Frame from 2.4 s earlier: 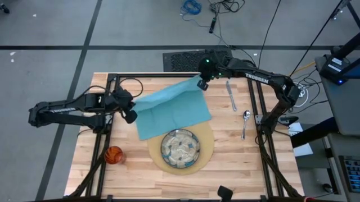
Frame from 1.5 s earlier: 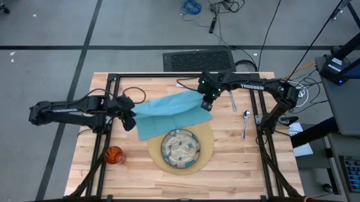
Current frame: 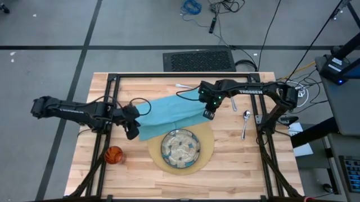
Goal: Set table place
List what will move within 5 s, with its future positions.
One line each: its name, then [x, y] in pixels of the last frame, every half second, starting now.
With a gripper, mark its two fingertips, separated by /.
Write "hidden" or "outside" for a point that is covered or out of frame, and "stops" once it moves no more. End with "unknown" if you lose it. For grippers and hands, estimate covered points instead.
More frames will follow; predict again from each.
robot's left gripper: [140, 126]/[140, 126] [139, 125]/[142, 131] [144, 119]/[147, 125] [147, 112]/[151, 118] [148, 113]/[152, 119] [147, 111]/[152, 116] [156, 98]/[161, 103] [162, 90]/[166, 95] [178, 85]/[180, 90] [188, 84]/[190, 90] [195, 86]/[197, 91]
robot's right gripper: [208, 111]/[208, 111] [209, 114]/[212, 110] [214, 117]/[217, 111] [215, 106]/[218, 100] [202, 100]/[205, 95] [173, 122]/[173, 116] [192, 109]/[194, 104] [204, 93]/[208, 89] [214, 105]/[218, 100] [214, 114]/[218, 110] [208, 114]/[211, 109]

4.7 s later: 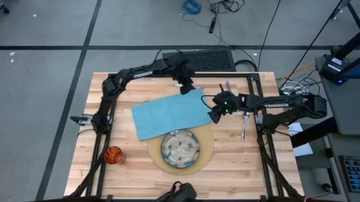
robot's left gripper: [193, 84]/[194, 89] [197, 86]/[199, 90] [193, 86]/[195, 91] [191, 89]/[193, 93] [188, 91]/[191, 95] [188, 91]/[190, 96] [187, 92]/[188, 95] [186, 92]/[186, 94] [188, 92]/[188, 92] [194, 86]/[194, 87] [192, 88]/[193, 91]
robot's right gripper: [208, 114]/[211, 110] [208, 113]/[211, 109] [207, 114]/[211, 110] [206, 114]/[209, 110] [208, 115]/[211, 112] [208, 118]/[213, 115] [206, 118]/[209, 116] [208, 117]/[208, 117] [206, 115]/[206, 115] stops

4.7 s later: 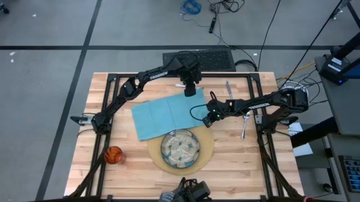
robot's left gripper: [194, 87]/[194, 89] [189, 91]/[189, 94] [181, 84]/[181, 88] [183, 80]/[184, 82] [186, 95]/[186, 97] [192, 99]/[192, 101] [190, 97]/[190, 99] stops
robot's right gripper: [207, 117]/[207, 117] [201, 114]/[201, 114] [202, 106]/[202, 106] [205, 113]/[205, 113] [209, 129]/[209, 129] [210, 127]/[211, 126] [212, 122]/[218, 116] [212, 125]/[218, 119] [210, 126]/[215, 120] [208, 124]/[213, 117] [211, 120]/[216, 113]

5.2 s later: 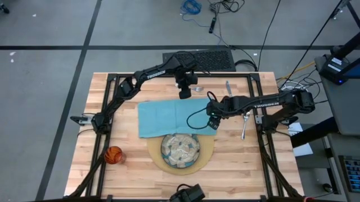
robot's left gripper: [189, 94]/[189, 97] [190, 93]/[191, 95] [186, 94]/[186, 97] [197, 90]/[197, 93] [187, 100]/[188, 101] [184, 96]/[185, 99] [177, 94]/[178, 99] [173, 96]/[174, 100] [175, 98]/[177, 102] [170, 98]/[173, 102] [166, 98]/[170, 101]
robot's right gripper: [212, 118]/[217, 110] [214, 117]/[219, 110] [227, 110]/[233, 103] [224, 122]/[229, 116] [221, 123]/[227, 117] [219, 123]/[224, 117] [218, 123]/[223, 117] [218, 124]/[222, 118] [218, 124]/[222, 118] [216, 123]/[221, 118] [213, 122]/[218, 115]

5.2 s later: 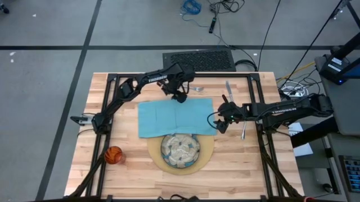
light blue napkin: [176, 117] [176, 117] [176, 117] [177, 117] [177, 116] [178, 116] [180, 114] [181, 112] stops
robot's left gripper: [167, 96]/[171, 99] [175, 101]/[180, 103] [172, 102]/[177, 103] [173, 105]/[178, 108] [175, 105]/[177, 106] [177, 104]/[177, 104] [182, 103]/[182, 103] [183, 98]/[183, 98] stops
robot's right gripper: [214, 122]/[218, 115] [214, 122]/[218, 115] [214, 122]/[218, 115] [214, 122]/[218, 115] [214, 122]/[218, 115] [203, 128]/[204, 121] [190, 126]/[193, 120] [181, 125]/[185, 119] [175, 120]/[181, 116] [175, 123]/[181, 119] [173, 122]/[179, 118]

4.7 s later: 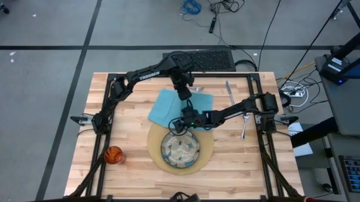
light blue napkin: [181, 111] [181, 111] [182, 109] [182, 95] [181, 92] [180, 92] [179, 102] [187, 102] [191, 103] [191, 105] [190, 105]
robot's left gripper: [184, 95]/[184, 95] [185, 96]/[185, 96] [186, 93]/[186, 93] [179, 76]/[179, 76] [167, 72]/[167, 72] [165, 77]/[165, 77] [163, 87]/[163, 87] [168, 83]/[168, 83] [169, 75]/[169, 75] [162, 70]/[162, 70] [162, 70]/[162, 70]
robot's right gripper: [173, 122]/[179, 118] [177, 121]/[179, 119] [177, 119]/[177, 119] [178, 108]/[178, 108] [185, 101]/[185, 101] [194, 92]/[194, 92] [191, 107]/[191, 107] [202, 102]/[202, 102] [202, 98]/[202, 98] [194, 111]/[194, 111] [191, 114]/[191, 114]

